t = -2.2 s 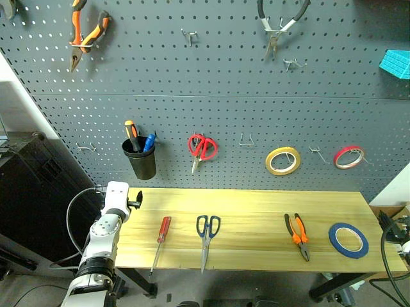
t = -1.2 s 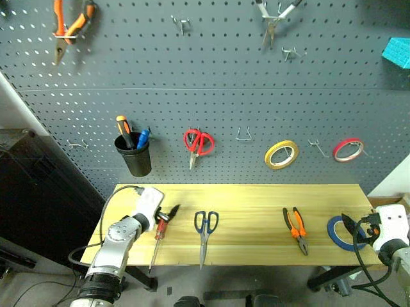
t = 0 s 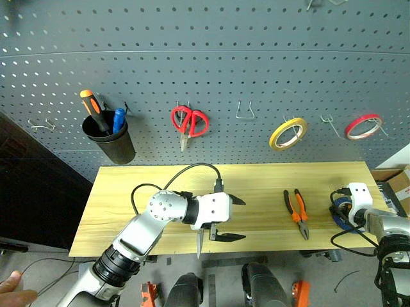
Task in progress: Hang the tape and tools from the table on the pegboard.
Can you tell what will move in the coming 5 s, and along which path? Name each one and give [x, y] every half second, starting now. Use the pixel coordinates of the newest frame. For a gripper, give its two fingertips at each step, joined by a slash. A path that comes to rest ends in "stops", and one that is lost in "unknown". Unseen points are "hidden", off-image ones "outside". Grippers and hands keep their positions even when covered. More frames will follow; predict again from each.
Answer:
blue tape roll: [350, 214] [362, 200] [360, 152] [339, 136] [326, 134] [323, 132] [322, 133] [322, 136] [316, 137] [317, 139] [323, 139]
orange and black pliers: [298, 214] [300, 215] [300, 214] [299, 214] [299, 214] [298, 213] [297, 213] [300, 216] [296, 214] [267, 190] [243, 103]
left gripper: [246, 204]/[246, 237] [254, 193]/[258, 226] [256, 172]/[266, 203] [255, 160]/[268, 190] [237, 168]/[247, 197] [230, 179]/[235, 207] [235, 184]/[239, 214] [236, 184]/[240, 214] [229, 186]/[235, 215] [199, 178]/[214, 200] [193, 169]/[211, 188]
right gripper: [331, 209]/[349, 206] [343, 195]/[348, 193] [331, 158]/[340, 155] [314, 141]/[329, 137] [295, 170]/[318, 167] [287, 195]/[310, 193] [288, 202]/[308, 201] [291, 210]/[309, 209] [290, 211]/[302, 210] [262, 193]/[273, 191] [235, 112]/[256, 100]

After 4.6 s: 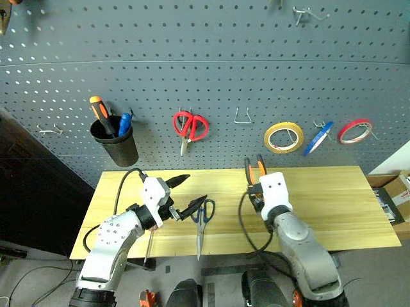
orange and black pliers: [258, 183] [240, 83] [239, 90] [239, 96] [246, 101] [249, 104] stops
blue-handled scissors: [201, 225] [203, 225] [202, 225] [201, 224] [202, 224] [202, 224] [201, 224] [199, 228] [198, 233] stops
left gripper: [190, 175]/[208, 195] [193, 167]/[211, 186] [199, 157]/[218, 177] [203, 151]/[222, 171] [197, 160]/[215, 177] [192, 189]/[213, 200] [191, 217]/[213, 222] [195, 214]/[212, 216] [196, 202]/[212, 204] [182, 207]/[205, 210] [176, 232]/[198, 237]
right gripper: [253, 187]/[264, 185] [230, 93]/[254, 79] [230, 98]/[251, 84] [230, 102]/[250, 89] [232, 123]/[255, 117] [232, 170]/[253, 158] [231, 212]/[249, 189] [234, 216]/[250, 193] [236, 218]/[252, 194] [235, 219]/[250, 194] [230, 228]/[244, 200]

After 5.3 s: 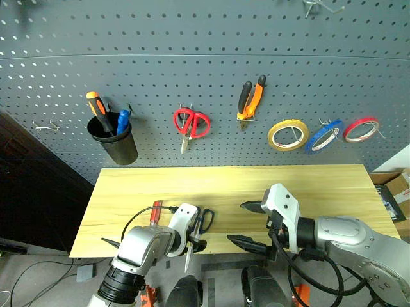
blue-handled scissors: [197, 233] [200, 228] [200, 216] [195, 192] [195, 153] [195, 143] [193, 145] [193, 141] stops
left gripper: [184, 237]/[204, 242] [195, 230]/[199, 232] [192, 219]/[196, 221] [189, 191]/[192, 194] [187, 154]/[191, 158] [187, 145]/[192, 149] [184, 146]/[189, 150] [170, 171]/[184, 175] [156, 196]/[179, 199] [148, 216]/[167, 218] [153, 217]/[160, 218]
right gripper: [227, 236]/[240, 205] [226, 234]/[239, 203] [227, 222]/[242, 193] [228, 213]/[244, 184] [226, 200]/[244, 169] [226, 191]/[245, 160] [228, 190]/[247, 160] [223, 190]/[243, 162] [218, 190]/[238, 164] [211, 213]/[228, 184] [211, 222]/[225, 192]

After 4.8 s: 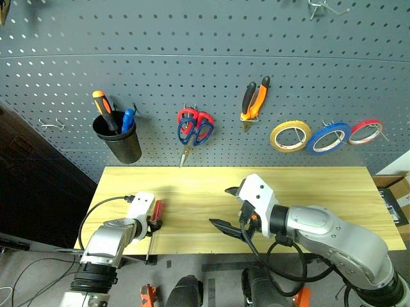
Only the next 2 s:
blue tape roll: [328, 138] [324, 138] [334, 148] [330, 151] [326, 152]
orange and black pliers: [254, 104] [250, 105] [264, 111] [262, 115] [259, 118]
blue-handled scissors: [193, 138] [191, 139] [207, 138] [205, 141] [203, 143]
red-handled screwdriver: [154, 227] [154, 216] [155, 142] [139, 124] [131, 130]
left gripper: [151, 223]/[159, 224] [155, 210]/[161, 210] [156, 138]/[162, 139] [139, 118]/[146, 118] [124, 110]/[140, 111]
right gripper: [209, 219]/[224, 191] [213, 226]/[227, 195] [220, 202]/[232, 169] [223, 191]/[235, 157] [224, 183]/[236, 150]

